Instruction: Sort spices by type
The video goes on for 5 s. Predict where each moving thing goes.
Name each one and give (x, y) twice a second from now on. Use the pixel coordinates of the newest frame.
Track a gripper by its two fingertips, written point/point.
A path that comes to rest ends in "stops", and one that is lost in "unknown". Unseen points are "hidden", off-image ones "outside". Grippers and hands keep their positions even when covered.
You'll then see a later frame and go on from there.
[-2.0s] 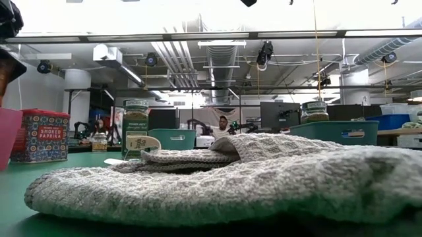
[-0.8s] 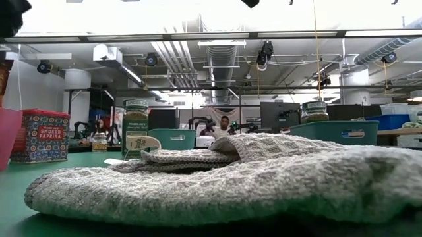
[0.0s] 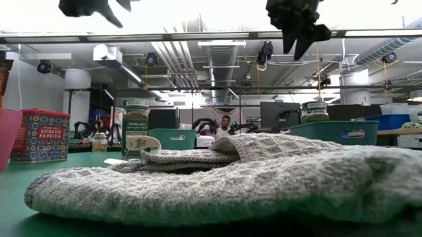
smoked paprika tin: (40, 136) (40, 136) (40, 136) (40, 136) (38, 136) (76, 93) (136, 22) hidden hidden hidden hidden
robot's left gripper: (121, 26)/(129, 15) (82, 56)/(99, 50) (58, 63)/(79, 57) (44, 100)/(60, 94) (41, 126)/(55, 121) (48, 135)/(55, 132) (140, 35)/(142, 22) (156, 19)/(158, 4) outside outside outside
robot's right gripper: (287, 54)/(296, 59) (283, 56)/(291, 62) (285, 34)/(293, 51) (279, 36)/(294, 53) (272, 36)/(289, 53) (259, 35)/(273, 54) outside outside outside outside outside

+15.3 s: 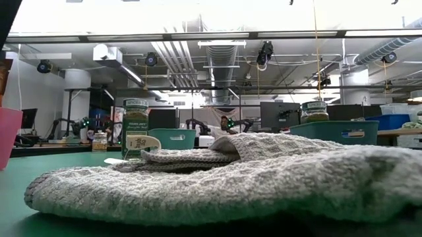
robot's right gripper: outside outside outside outside outside outside outside outside outside outside/(340, 3) (297, 43)/(305, 49)

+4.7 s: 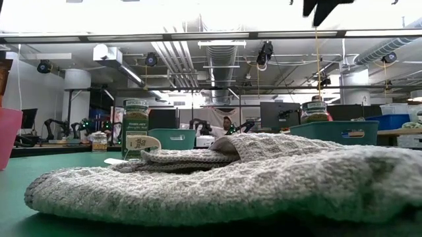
small orange spice packet: hidden hidden hidden hidden hidden hidden (282, 102) (240, 29) hidden hidden hidden
robot's right gripper: (306, 17)/(315, 25) (294, 64)/(302, 68) (296, 110)/(294, 115) (303, 124)/(297, 127) (305, 146)/(298, 147) (303, 153)/(302, 152) (285, 119)/(285, 119) (232, 16)/(232, 16) outside stops

